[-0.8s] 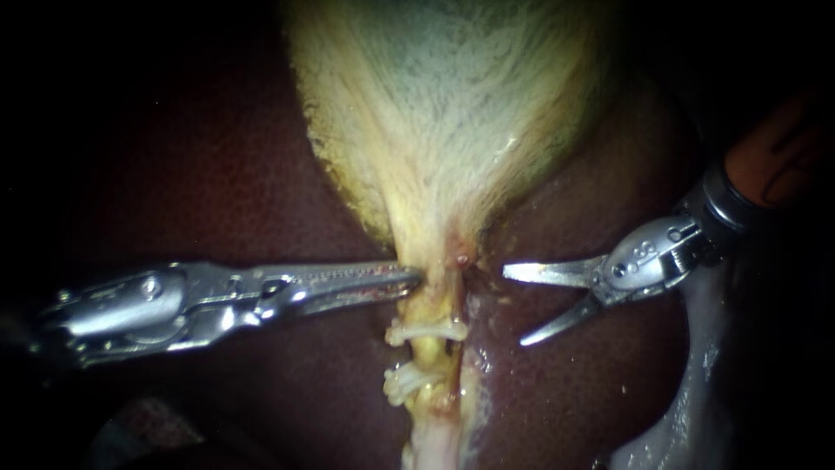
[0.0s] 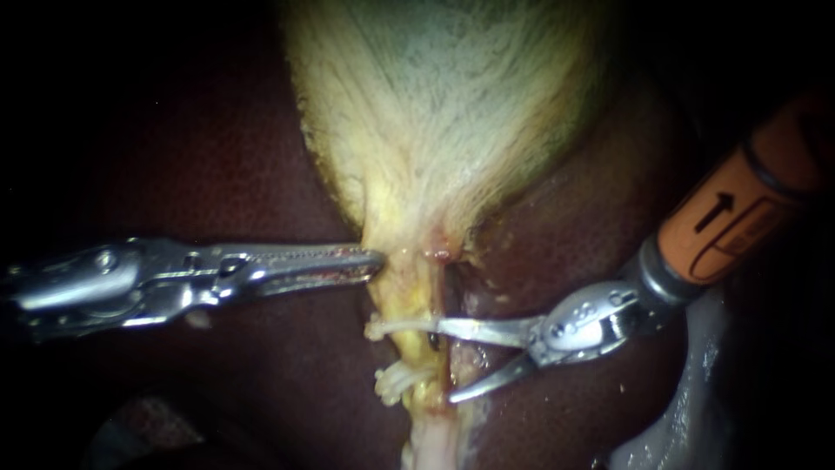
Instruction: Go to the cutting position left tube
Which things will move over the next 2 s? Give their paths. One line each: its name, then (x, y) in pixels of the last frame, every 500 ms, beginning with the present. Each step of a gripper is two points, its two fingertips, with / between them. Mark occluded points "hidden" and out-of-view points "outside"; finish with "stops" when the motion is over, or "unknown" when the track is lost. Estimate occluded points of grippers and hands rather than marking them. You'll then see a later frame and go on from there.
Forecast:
left gripper: (382, 257)/(381, 266) (378, 265)/(377, 274) (389, 286)/(388, 295) (389, 274)/(389, 283) (392, 275)/(391, 283)
right gripper: (436, 325)/(449, 398) (423, 334)/(433, 403) (427, 330)/(429, 393) (403, 355)/(404, 423) (361, 344)/(371, 411)

